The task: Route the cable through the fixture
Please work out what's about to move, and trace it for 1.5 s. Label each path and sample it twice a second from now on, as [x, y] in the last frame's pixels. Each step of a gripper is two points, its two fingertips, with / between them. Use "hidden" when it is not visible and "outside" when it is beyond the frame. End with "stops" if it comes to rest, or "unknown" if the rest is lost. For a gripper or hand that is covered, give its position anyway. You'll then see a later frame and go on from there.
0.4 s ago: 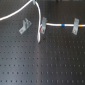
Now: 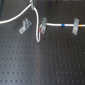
white cable with colored bands: [37, 31] [32, 34] [30, 37] [31, 35]
robot gripper: [32, 10]/[33, 9] [30, 12]/[31, 12] [24, 10]/[25, 10] [20, 10]/[21, 9]

